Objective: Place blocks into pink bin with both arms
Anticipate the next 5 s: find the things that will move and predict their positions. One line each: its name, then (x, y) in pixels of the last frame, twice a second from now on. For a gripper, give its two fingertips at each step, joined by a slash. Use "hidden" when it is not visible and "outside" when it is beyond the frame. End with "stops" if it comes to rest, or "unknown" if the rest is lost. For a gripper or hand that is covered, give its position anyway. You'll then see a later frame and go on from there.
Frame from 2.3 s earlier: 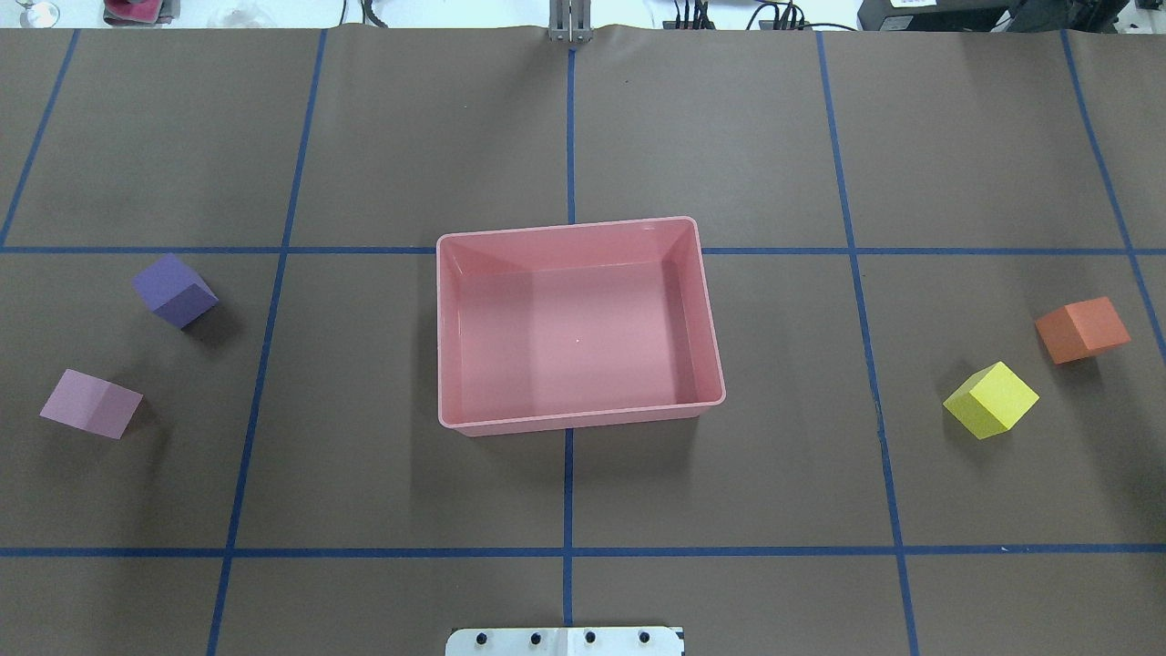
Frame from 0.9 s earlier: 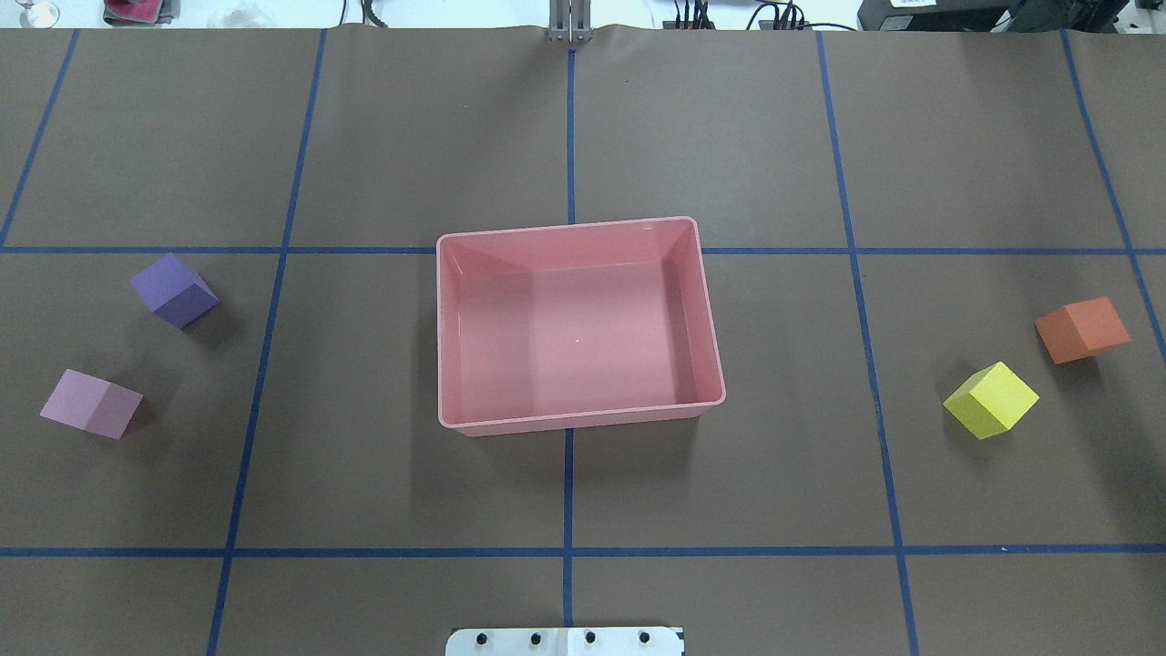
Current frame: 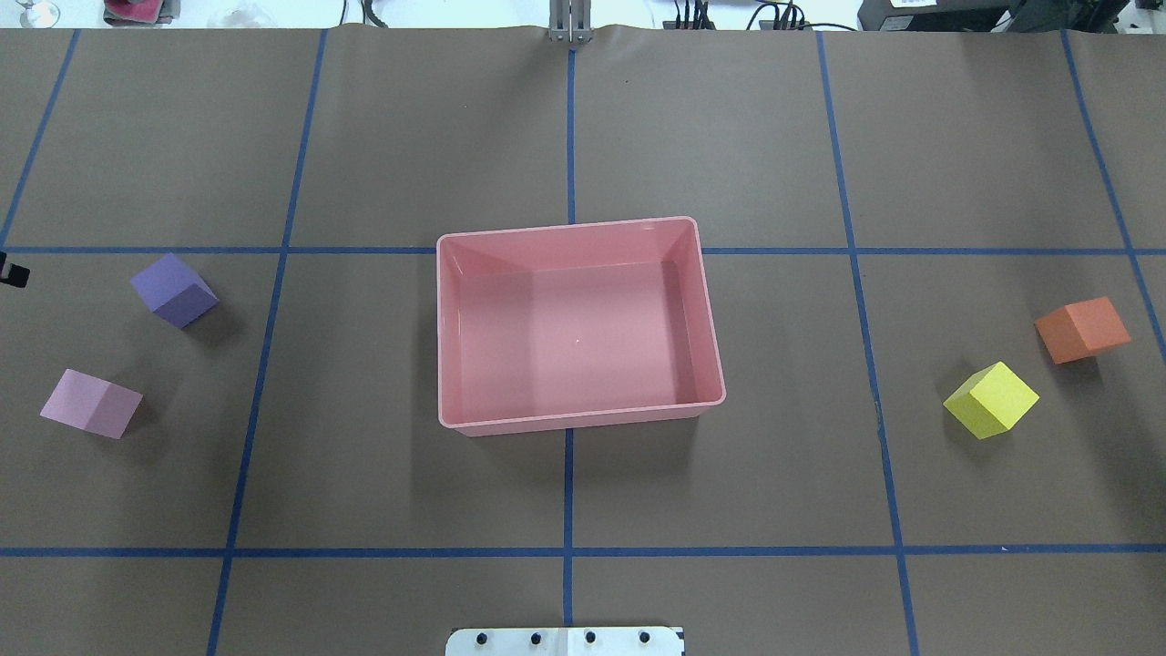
pink block: (91, 403) (91, 403) (91, 403) (91, 403) (91, 403) (91, 403) (98, 388) (117, 343) (136, 299) (172, 261) (238, 262)
robot's left gripper: outside/(33, 298) (17, 330)/(79, 343) (43, 355)/(105, 369) (55, 372)/(116, 387) (64, 389)/(125, 406) (53, 404)/(111, 420) (57, 398)/(95, 405) (51, 352)/(94, 355) (94, 303)/(140, 302) (177, 269)/(227, 262) (225, 286)/(276, 278)
robot's right gripper: outside outside outside outside outside outside outside (1110, 214)/outside (1002, 273)/(1051, 242) (977, 346)/(1017, 308) (975, 376)/(1016, 338)

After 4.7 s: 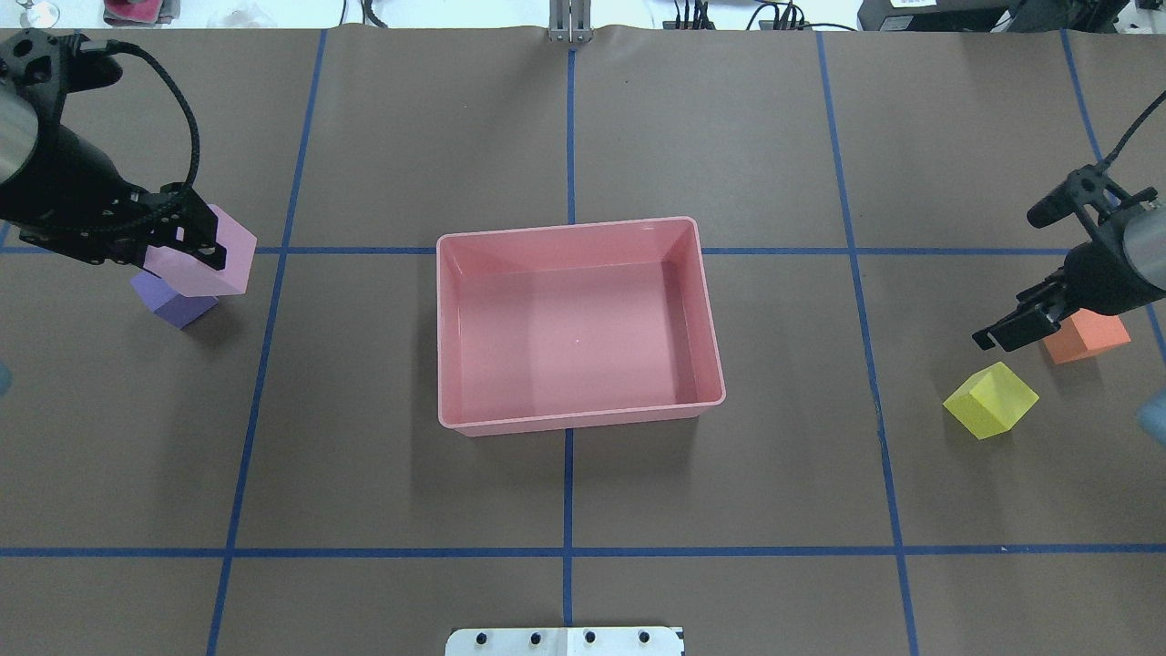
pink block: (200, 250) (253, 268) (254, 268) (256, 271) (259, 272) (348, 293) (512, 315) (564, 331) (615, 348) (661, 363) (661, 363)
yellow block: (991, 399) (991, 399) (991, 399) (991, 399) (989, 396) (1009, 365) (1026, 322) (957, 291) (889, 259) (816, 238) (717, 303)
robot's left gripper: (203, 276)/(254, 269) (229, 287)/(279, 279) (229, 287)/(280, 280) (232, 290)/(282, 282) (234, 289)/(284, 282) (327, 314)/(378, 302) (493, 323)/(543, 310) (525, 300)/(609, 279) (446, 265)/(535, 255) (234, 228)/(320, 232) (138, 252)/(224, 243)
robot's right gripper: (975, 361)/(1016, 323) (970, 388)/(1011, 350) (964, 401)/(1007, 364) (973, 409)/(1016, 373) (973, 406)/(1003, 383) (995, 373)/(1025, 354) (1019, 326)/(1050, 310) (1032, 290)/(1063, 278) (962, 218)/(996, 213) (780, 235)/(827, 237) (666, 300)/(717, 301)

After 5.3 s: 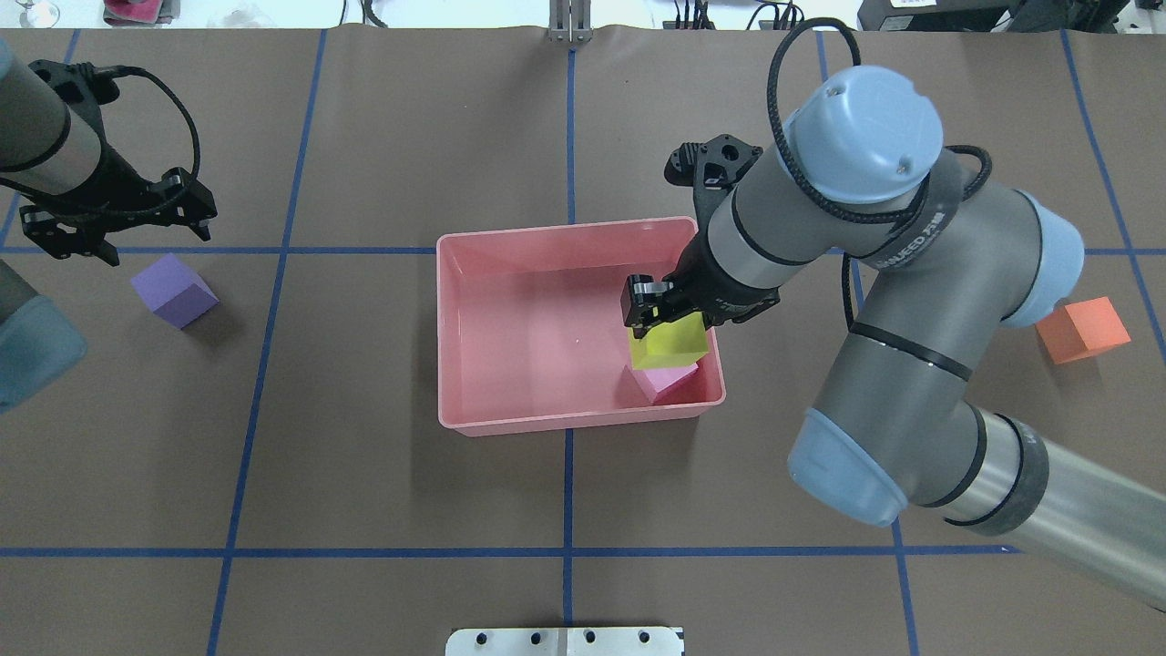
yellow block: (667, 335) (630, 333) (592, 330) (564, 329) (556, 332) (546, 335) (536, 337) stops
purple block: (175, 290) (175, 290) (175, 290) (175, 290) (175, 290) (175, 290) (175, 290) (175, 290) (166, 286) (131, 261) (201, 193)
robot's left gripper: (120, 256)/(204, 234) (123, 249)/(199, 218) (125, 245)/(198, 215) (113, 249)/(184, 221) (102, 261)/(173, 232) (121, 274)/(188, 241) (131, 284)/(198, 253) (142, 301)/(208, 272) (145, 296)/(190, 277) (91, 256)/(142, 239) (158, 191)/(213, 175)
robot's right gripper: (636, 335)/(687, 332) (578, 354)/(629, 348) (541, 333)/(591, 327) (523, 321)/(572, 316) (524, 323)/(573, 318) (515, 322)/(589, 314) (518, 320)/(592, 312) (528, 314)/(604, 307) (612, 276)/(687, 269) (839, 204)/(911, 192) (1024, 248)/(1091, 224)

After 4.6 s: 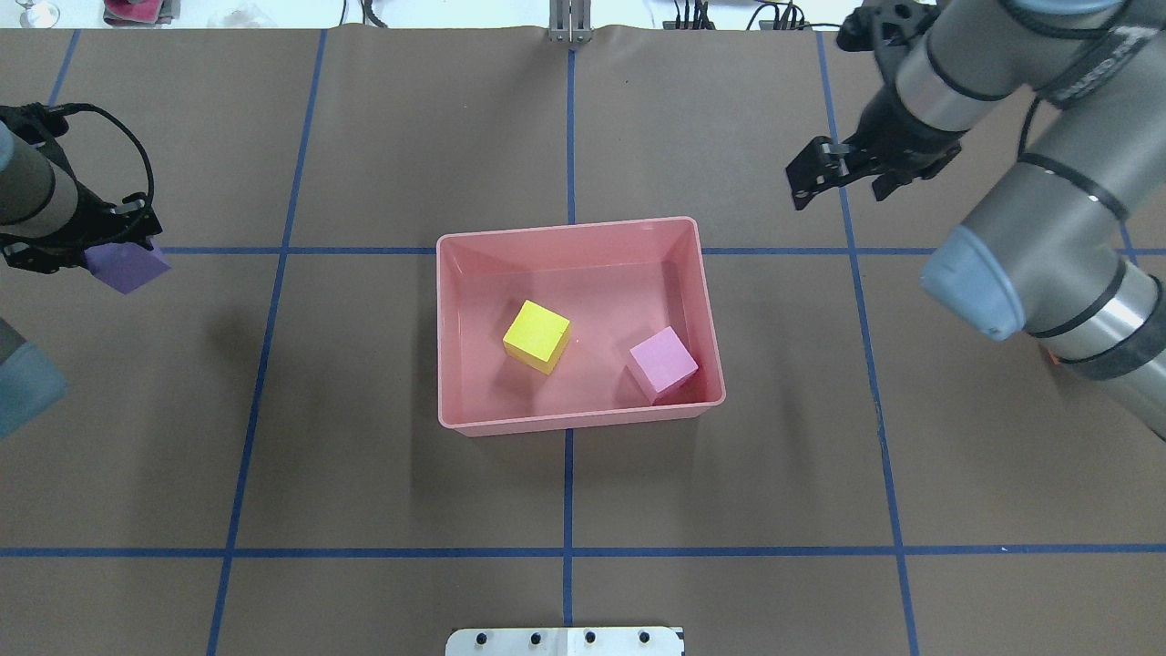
purple block: (124, 255) (215, 181) (332, 204) (424, 232) (447, 252) (459, 269) (481, 288) (504, 301) (505, 354) (509, 381) (517, 383)
orange block: (1082, 330) (1082, 330) (1082, 330) (1082, 330) (1082, 330) (1082, 330) (1082, 330) (1082, 330) (1085, 327) (1019, 295) (914, 246)
robot's left gripper: (87, 248)/(139, 232) (184, 181)/(239, 164) (347, 210)/(399, 186) (405, 242)/(456, 219) (418, 255)/(468, 233) (427, 269)/(477, 247) (448, 290)/(498, 269) (472, 301)/(521, 280) (468, 298)/(545, 266) (470, 285)/(548, 253) (376, 245)/(463, 225)
robot's right gripper: (879, 208)/(950, 193) (1036, 254)/(1102, 230) (1063, 266)/(1124, 244) (1070, 280)/(1130, 260) (1072, 301)/(1132, 284) (1051, 315)/(1107, 297) (1052, 323)/(1108, 304) (1058, 336)/(1115, 318) (1063, 345)/(1114, 328) (1077, 309)/(1115, 296) (1010, 207)/(1055, 195)

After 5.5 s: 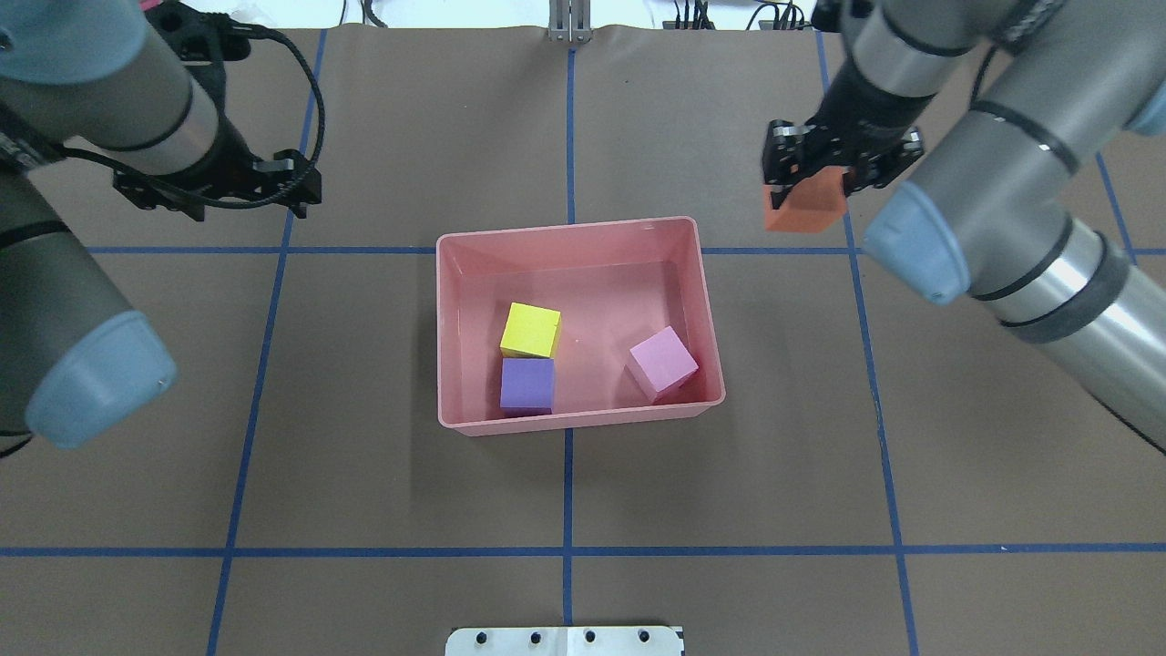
orange block: (805, 195) (638, 300) (614, 341) (609, 356) (605, 370) stops
robot's left gripper: (191, 208)/(285, 208) (83, 188)/(178, 197) (74, 189)/(168, 198) (70, 186)/(165, 195) outside/(71, 168) outside outside outside outside outside outside
robot's right gripper: (743, 218)/(794, 220) (602, 312)/(653, 318) (577, 354)/(629, 358) (572, 338)/(651, 344) (755, 246)/(834, 240) (1027, 210)/(1104, 190) outside outside outside outside outside

